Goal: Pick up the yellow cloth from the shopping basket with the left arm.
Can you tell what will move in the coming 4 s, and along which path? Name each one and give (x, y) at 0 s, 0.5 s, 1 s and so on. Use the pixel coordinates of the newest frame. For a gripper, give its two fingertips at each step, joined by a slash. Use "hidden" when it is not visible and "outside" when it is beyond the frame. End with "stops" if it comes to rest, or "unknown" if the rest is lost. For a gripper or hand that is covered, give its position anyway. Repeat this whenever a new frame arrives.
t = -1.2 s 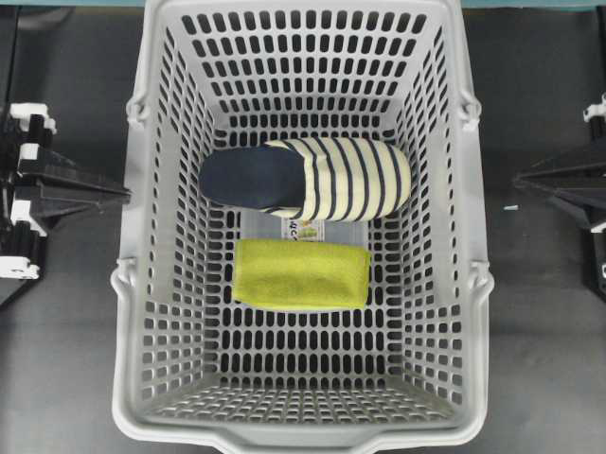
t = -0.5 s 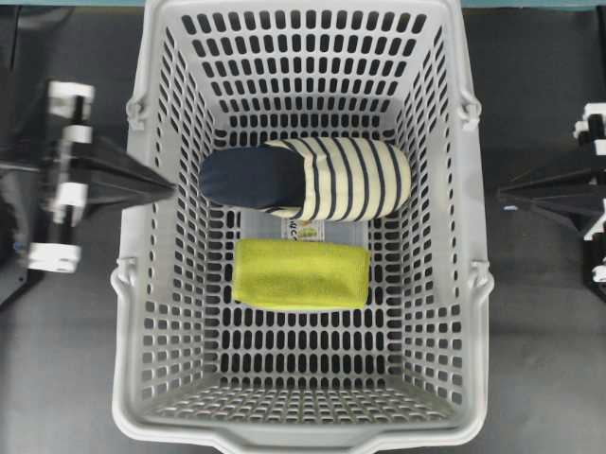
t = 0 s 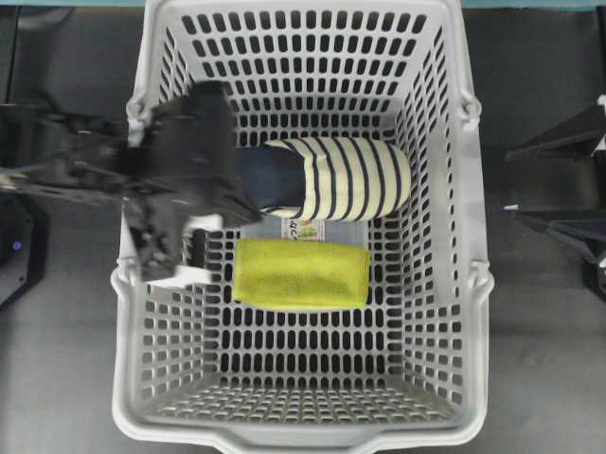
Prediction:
yellow cloth: (300, 274) (300, 274) (300, 274) (300, 274) (302, 262) (309, 238) (308, 229) (294, 229) (290, 233)
robot's left gripper: (283, 211)/(282, 219) (337, 200)/(333, 269) (331, 236)/(324, 302) (317, 251)/(312, 294) (326, 254)/(325, 273) (341, 212)/(339, 237) (343, 209)/(341, 234) (316, 213)/(314, 236) unknown
robot's right gripper: (533, 219)/(528, 141) (544, 213)/(537, 137) (561, 208)/(552, 128) (571, 207)/(561, 126) (573, 206)/(563, 126) (578, 205)/(567, 124) stops

